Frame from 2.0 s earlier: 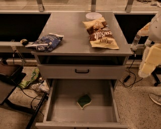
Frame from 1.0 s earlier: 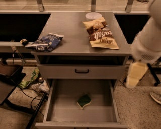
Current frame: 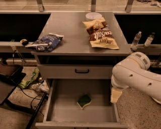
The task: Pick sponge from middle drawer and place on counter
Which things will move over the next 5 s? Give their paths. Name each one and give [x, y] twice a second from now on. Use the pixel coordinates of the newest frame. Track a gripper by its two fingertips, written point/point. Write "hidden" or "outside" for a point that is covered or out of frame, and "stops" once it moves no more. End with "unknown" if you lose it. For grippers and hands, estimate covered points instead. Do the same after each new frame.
green and yellow sponge: [84, 102] [84, 102] [84, 102] [84, 102] [84, 102] [84, 102] [84, 102] [83, 105] [82, 105] [91, 99] [99, 92]
robot gripper with yellow fingers: [113, 102]/[114, 76] [111, 105]/[110, 80] [107, 110]/[103, 84] [103, 112]/[96, 88] [100, 113]/[89, 92] [97, 113]/[85, 93] [92, 111]/[83, 96] [87, 108]/[82, 101] [86, 108]/[81, 101] [95, 102]/[90, 93] [104, 96]/[99, 85]

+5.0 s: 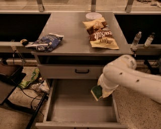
green and yellow sponge: [99, 92] [104, 69] [104, 42] [94, 22] [81, 12] [75, 15] [74, 14] [74, 8] [68, 15] [63, 15] [60, 16]
robot gripper with yellow fingers: [104, 96]/[99, 85] [109, 74]/[104, 62] [108, 46]/[104, 34] [97, 28]/[95, 17] [83, 19]/[83, 8] [77, 21]/[76, 11] [77, 20]/[76, 10] [77, 14]/[76, 4] [71, 20]/[69, 11] [65, 20]/[64, 11] [63, 20]/[61, 11]

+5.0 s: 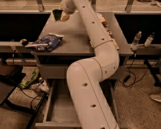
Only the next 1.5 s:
green and yellow sponge: [60, 16] [61, 18] [61, 28] [61, 28]
robot gripper with yellow fingers: [63, 20]/[61, 11] [64, 21]/[62, 8] [65, 27]/[62, 3] [68, 21]/[65, 1]

